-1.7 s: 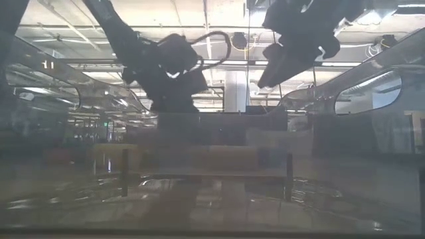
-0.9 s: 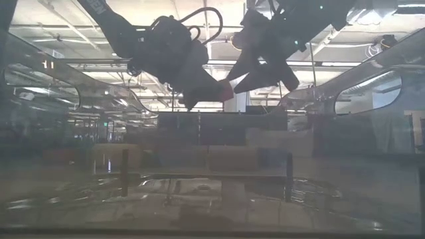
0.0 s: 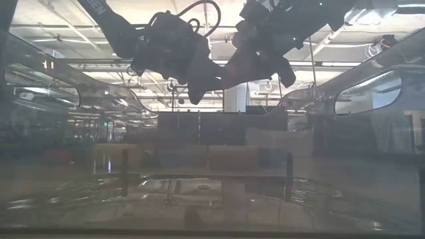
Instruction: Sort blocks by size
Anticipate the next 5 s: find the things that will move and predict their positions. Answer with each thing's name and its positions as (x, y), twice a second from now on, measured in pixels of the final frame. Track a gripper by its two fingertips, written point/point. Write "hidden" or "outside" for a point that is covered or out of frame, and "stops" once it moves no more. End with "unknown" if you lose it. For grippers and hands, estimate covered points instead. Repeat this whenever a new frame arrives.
small red block: (227, 79) (229, 78) (250, 97) hidden hidden hidden hidden hidden hidden hidden hidden
robot's left gripper: (227, 84)/(225, 74) (227, 85)/(226, 70) (221, 94)/(220, 77) (209, 114)/(210, 102) (199, 131)/(201, 121) (201, 130)/(202, 120) (203, 128)/(202, 121) (212, 122)/(204, 123) (218, 134)/(208, 138) (232, 151)/(219, 155) (240, 150)/(228, 155)
robot's right gripper: (227, 82)/(223, 75) (228, 83)/(225, 76) (248, 104)/(246, 98) (268, 121)/(268, 117) (266, 126)/(267, 124) (269, 147)/(272, 144) (268, 125)/(272, 123) (267, 99)/(268, 101) (277, 99)/(275, 102) (293, 105)/(289, 108) (295, 104)/(290, 107)

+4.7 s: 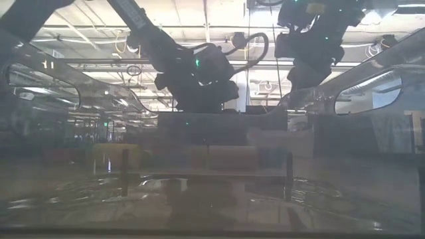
small red block: hidden hidden hidden hidden hidden (260, 94) (262, 83) (267, 77) (276, 83) (281, 94) hidden
robot's left gripper: (235, 154)/(224, 159) (245, 147)/(232, 153) (240, 156)/(229, 160) (234, 155)/(230, 155) (243, 126)/(242, 122) (257, 98)/(257, 87) (261, 86)/(260, 73) (260, 88)/(259, 75) (254, 98)/(252, 79) (244, 105)/(242, 88) (211, 85)/(210, 73)
robot's right gripper: (294, 104)/(290, 107) (296, 104)/(291, 107) (295, 103)/(290, 106) (283, 111)/(281, 107) (278, 101)/(273, 93) (261, 94)/(256, 84) (259, 91)/(254, 82) (261, 90)/(258, 83) (274, 87)/(273, 81) (279, 106)/(281, 104) (280, 135)/(284, 134)

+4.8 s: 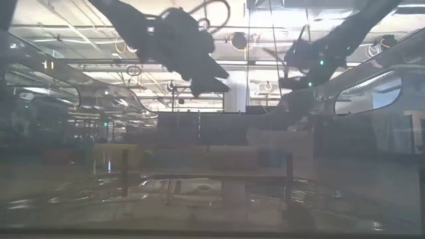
robot's left gripper: (226, 89)/(224, 75) (192, 96)/(190, 85) (184, 101)/(185, 91) (177, 105)/(174, 97) (169, 119)/(159, 113) (173, 141)/(160, 143) (174, 145)/(164, 147) (175, 144)/(164, 146) (175, 144)/(164, 146) (177, 155)/(167, 158) (179, 153)/(175, 154)
robot's right gripper: (285, 127)/(288, 126) (279, 135)/(285, 135) (276, 131)/(283, 131) (264, 96)/(266, 100) (252, 80)/(251, 85) (255, 111)/(251, 115) (247, 102)/(242, 107) (239, 92)/(235, 98) (238, 90)/(235, 97) (235, 86)/(231, 92) (235, 86)/(231, 92)

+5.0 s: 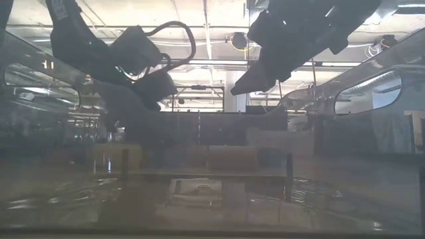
small red block: hidden hidden (221, 86) (222, 82) (224, 78) (228, 77) (238, 86) hidden hidden hidden hidden
robot's left gripper: (179, 153)/(175, 154) (201, 120)/(200, 116) (225, 87)/(226, 79) (226, 86)/(228, 76) (228, 79)/(230, 68) (229, 78)/(231, 62) (217, 81)/(220, 66) (192, 87)/(197, 75) (177, 105)/(183, 97) (176, 106)/(182, 98) (173, 110)/(179, 103)
robot's right gripper: (235, 86)/(231, 92) (236, 88)/(228, 87) (228, 93)/(220, 82) (224, 88)/(219, 74) (221, 82)/(217, 70) (221, 80)/(219, 73) (239, 99)/(237, 92) (272, 115)/(272, 111) (285, 127)/(287, 125) (288, 130)/(292, 127) (276, 127)/(279, 126)

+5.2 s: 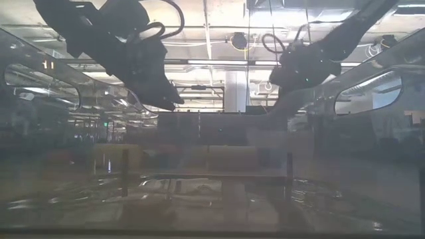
small yellow cylinder: (198, 157) (198, 157) (198, 157) (198, 157) (198, 157) (213, 112) (221, 94) (226, 78) (227, 75) (228, 76) (238, 90)
robot's left gripper: (174, 108)/(179, 101) (189, 115)/(192, 107) (193, 135)/(199, 132) (191, 156)/(197, 157) (195, 153)/(200, 153) (210, 114)/(214, 108) (219, 99)/(222, 89) (225, 84)/(227, 72) (225, 80)/(227, 68) (225, 83)/(227, 63) (210, 98)/(214, 81)
robot's right gripper: (266, 118)/(265, 121) (258, 116)/(256, 118) (257, 117)/(256, 119) (257, 117)/(256, 119) (252, 111)/(251, 114) (244, 96)/(237, 94) (235, 84)/(228, 76) (232, 79)/(222, 66) (224, 81)/(219, 72) (223, 81)/(220, 75) (233, 96)/(232, 91)

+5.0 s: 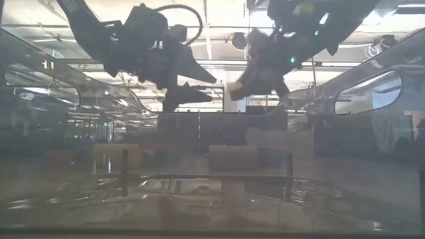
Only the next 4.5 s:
small yellow cylinder: (238, 90) (261, 111) hidden hidden hidden hidden hidden hidden hidden hidden
robot's left gripper: (210, 98)/(214, 81) (200, 110)/(205, 95) (197, 114)/(204, 102) (189, 124)/(194, 117) (191, 120)/(194, 116) (202, 127)/(204, 125) (221, 145)/(221, 143) (233, 150)/(232, 150) (231, 152)/(232, 152) (233, 131)/(235, 129)
robot's right gripper: (233, 96)/(232, 91) (258, 118)/(259, 115) (270, 125)/(271, 123) (272, 138)/(275, 135) (267, 126)/(271, 123) (261, 102)/(264, 101) (258, 93)/(260, 93) (260, 96)/(262, 95) (259, 93)/(260, 94) (256, 95)/(254, 94)

